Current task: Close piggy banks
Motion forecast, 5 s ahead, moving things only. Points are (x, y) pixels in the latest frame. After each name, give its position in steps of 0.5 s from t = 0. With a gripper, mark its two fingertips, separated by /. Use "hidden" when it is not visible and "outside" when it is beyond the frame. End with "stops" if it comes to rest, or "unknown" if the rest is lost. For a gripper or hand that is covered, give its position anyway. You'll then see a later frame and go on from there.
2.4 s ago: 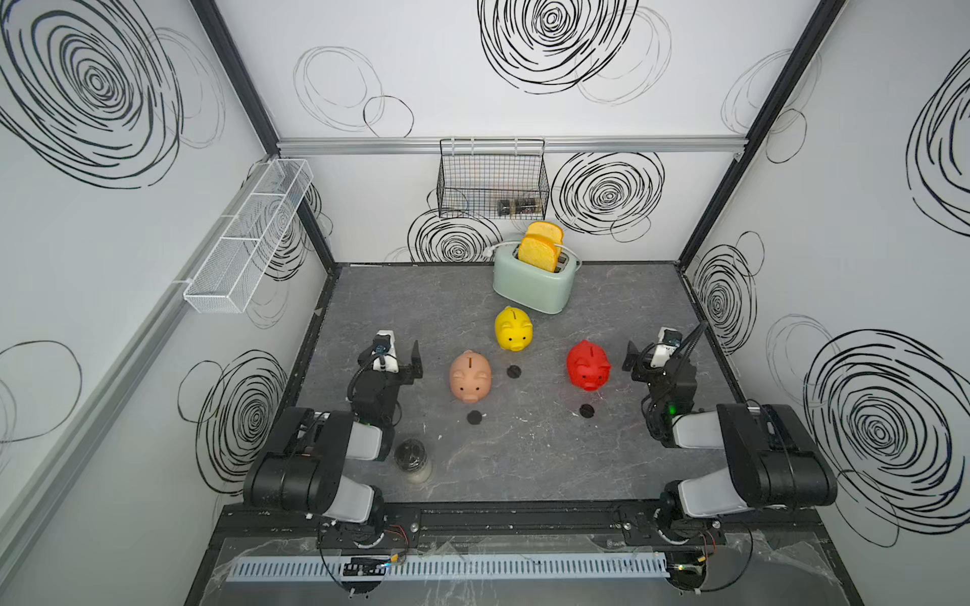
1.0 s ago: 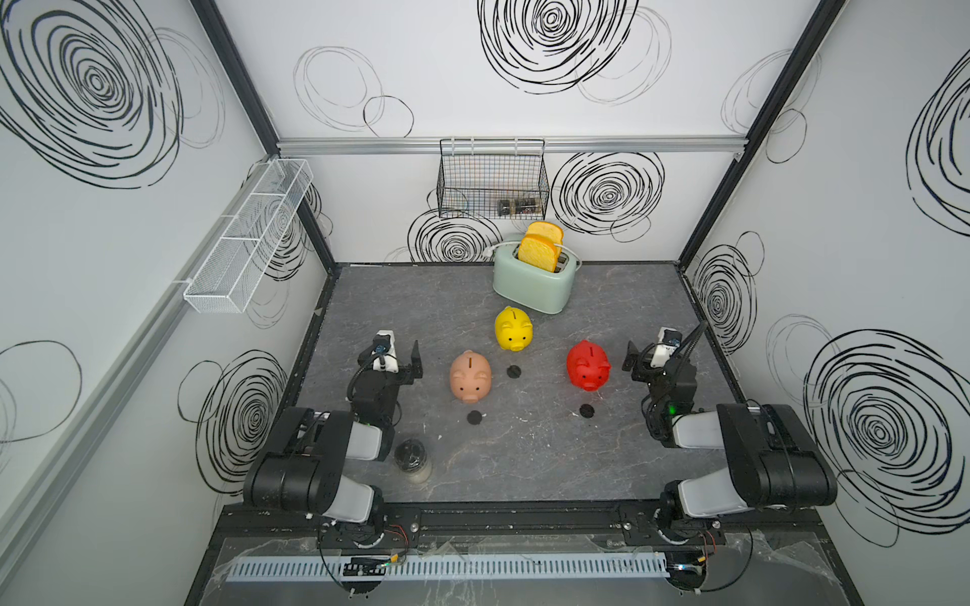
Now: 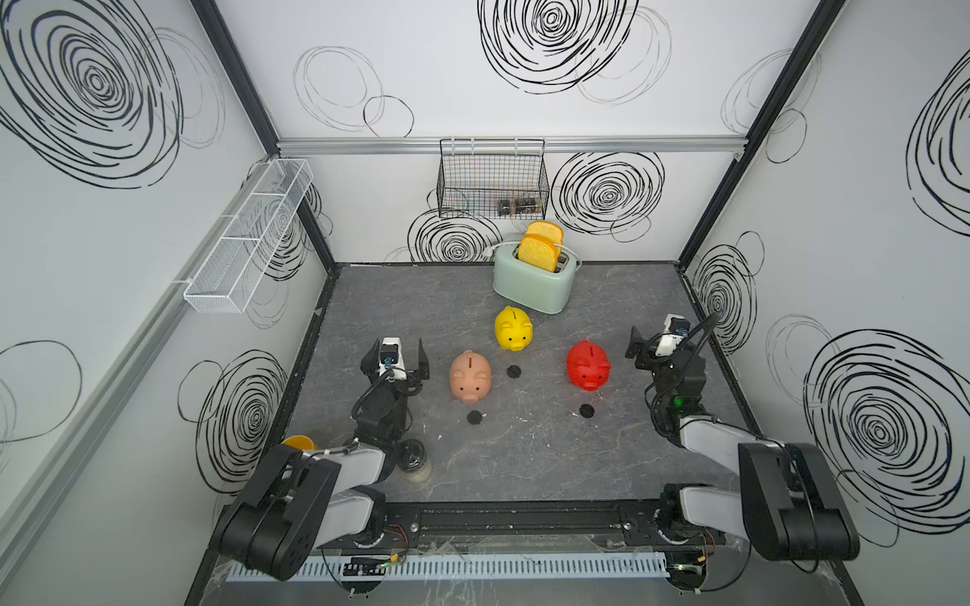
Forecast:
robot's left gripper: (378, 341)/(418, 341) (350, 344)/(383, 332) (363, 321)/(397, 308) (385, 349)/(420, 341) (408, 359)/(439, 354) (440, 371)/(474, 370) (448, 364)/(476, 361) (449, 369)/(472, 366) (451, 378)/(468, 375) stops
robot's right gripper: (633, 328)/(671, 333) (681, 313)/(714, 333) (662, 304)/(692, 319) (566, 316)/(592, 314) (513, 366)/(536, 358) (508, 368)/(530, 360) (508, 369)/(529, 363) (505, 372)/(525, 366) (498, 373)/(518, 367) stops

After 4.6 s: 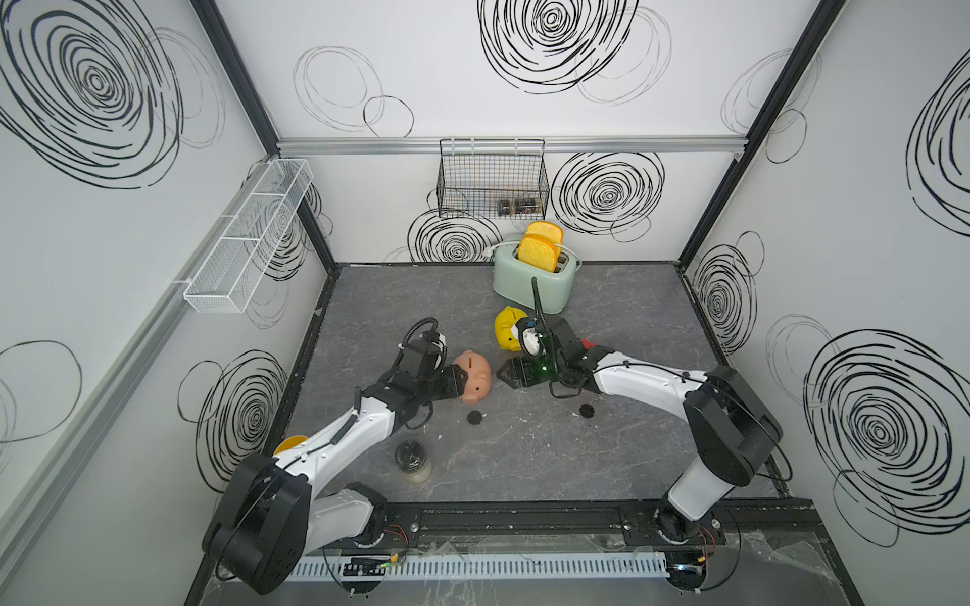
pink piggy bank: (471, 376) (473, 374) (474, 373) (471, 370) (463, 365) (462, 367) (462, 367) (462, 366) (462, 362) (458, 356) (453, 355)
robot's left gripper: (451, 379)/(467, 376) (452, 375)/(466, 373) (454, 370)/(466, 367) (451, 366)/(462, 362) (445, 366)/(459, 361) (443, 370)/(459, 365) (442, 371)/(456, 366) (443, 367)/(457, 362) (443, 362)/(453, 358) (435, 356)/(444, 352) (427, 355)/(436, 350)
robot's right gripper: (497, 376)/(517, 370) (495, 376)/(515, 370) (491, 374)/(510, 369) (481, 368)/(499, 364) (473, 356)/(489, 353) (477, 359)/(494, 355) (477, 362)/(494, 358) stops

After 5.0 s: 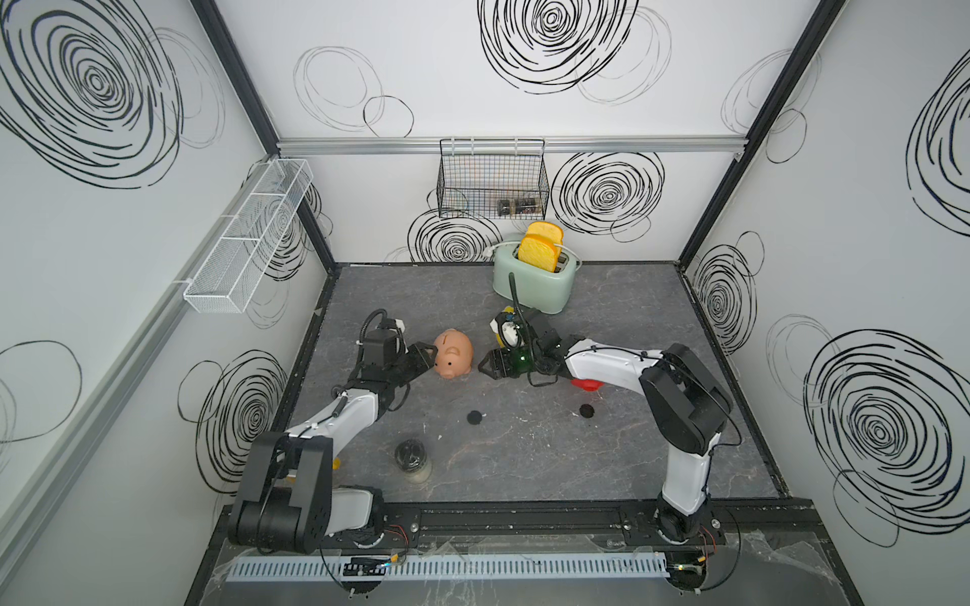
robot's right gripper: (478, 369)/(495, 365) (477, 371)/(494, 367) (477, 372)/(493, 367) (478, 373)/(494, 368) (460, 336)/(478, 332) (453, 332)/(471, 329) (445, 328)/(462, 327) (437, 331)/(453, 331) (434, 337)/(451, 338) (433, 334)/(450, 335) (427, 330)/(444, 330)

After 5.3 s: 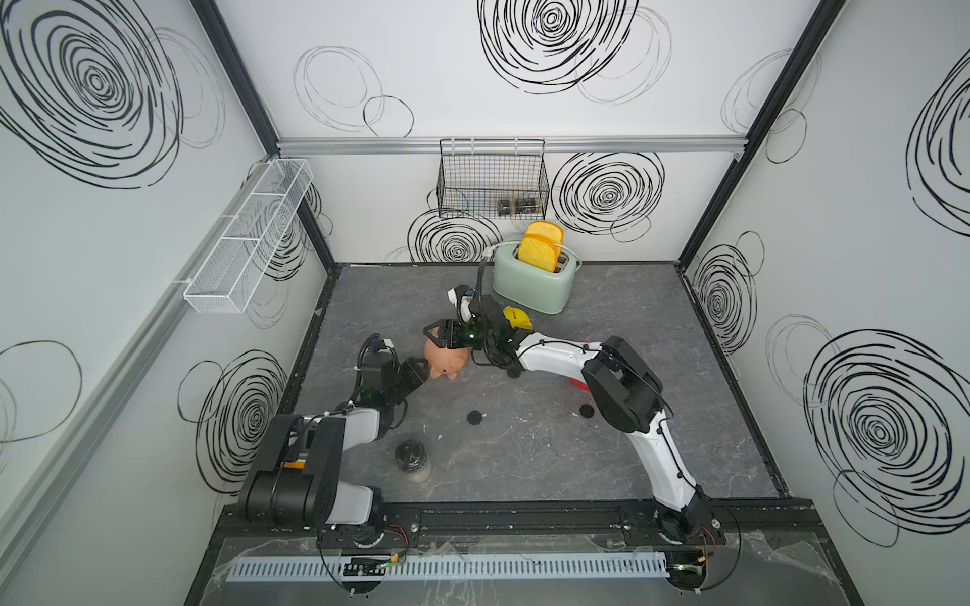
robot's right gripper: (423, 331)/(440, 330) (416, 335)/(433, 333) (403, 346)/(421, 343) (407, 347)/(425, 341) (418, 339)/(439, 330) (437, 361)/(463, 349) (440, 373)/(472, 360) (444, 379)/(475, 367) (453, 380)/(483, 369) stops

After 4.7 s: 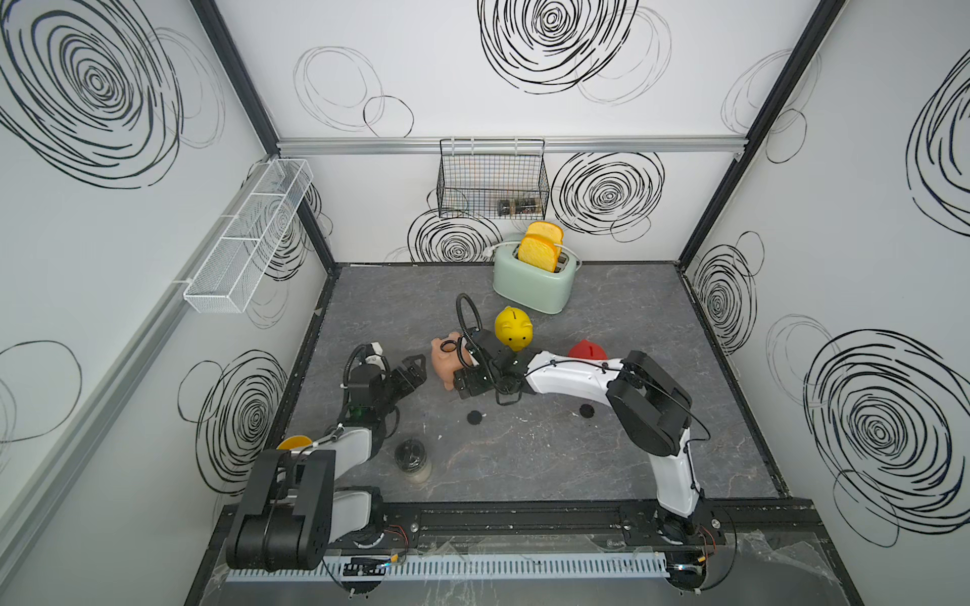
robot's left gripper: (400, 373)/(423, 358) (399, 372)/(423, 356) (398, 373)/(423, 357) (398, 368)/(422, 353) (398, 349)/(422, 335) (422, 320)/(442, 308) (438, 323)/(455, 315) (442, 330)/(458, 324) (439, 336)/(456, 329) (431, 340)/(447, 331) (427, 330)/(443, 321)

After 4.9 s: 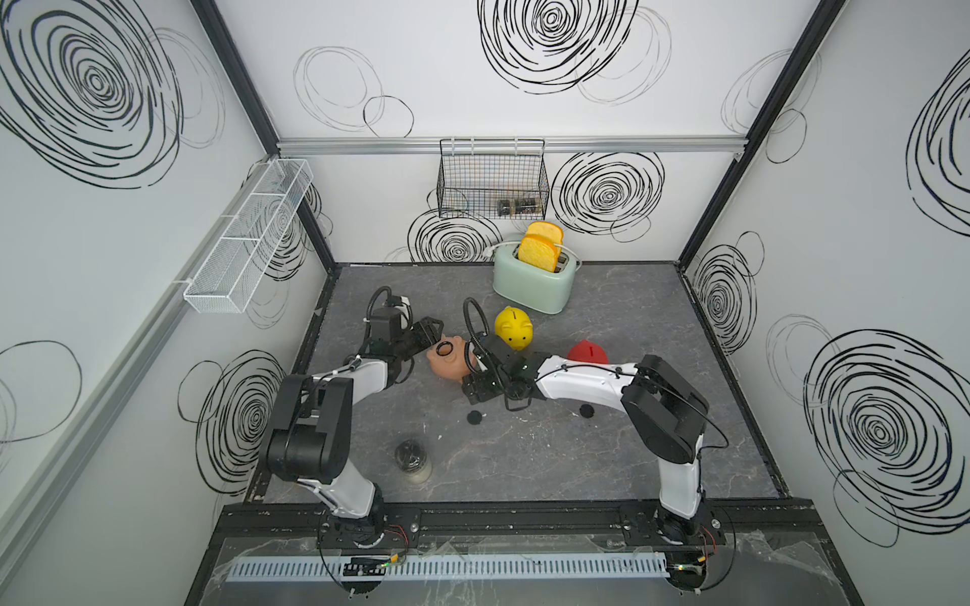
robot's left gripper: (427, 333)/(443, 324) (431, 333)/(446, 325) (433, 334)/(446, 326) (431, 342)/(445, 334) (425, 338)/(438, 331) (427, 336)/(437, 330) (428, 339)/(438, 333) (429, 347)/(439, 341) (430, 350)/(440, 343) (422, 342)/(431, 335) (424, 347)/(432, 340)
robot's right gripper: (464, 388)/(491, 377) (453, 382)/(480, 371) (457, 379)/(485, 369) (466, 375)/(494, 367) (467, 375)/(494, 368) (464, 380)/(490, 372) (464, 377)/(490, 370) (467, 373)/(492, 366) stops

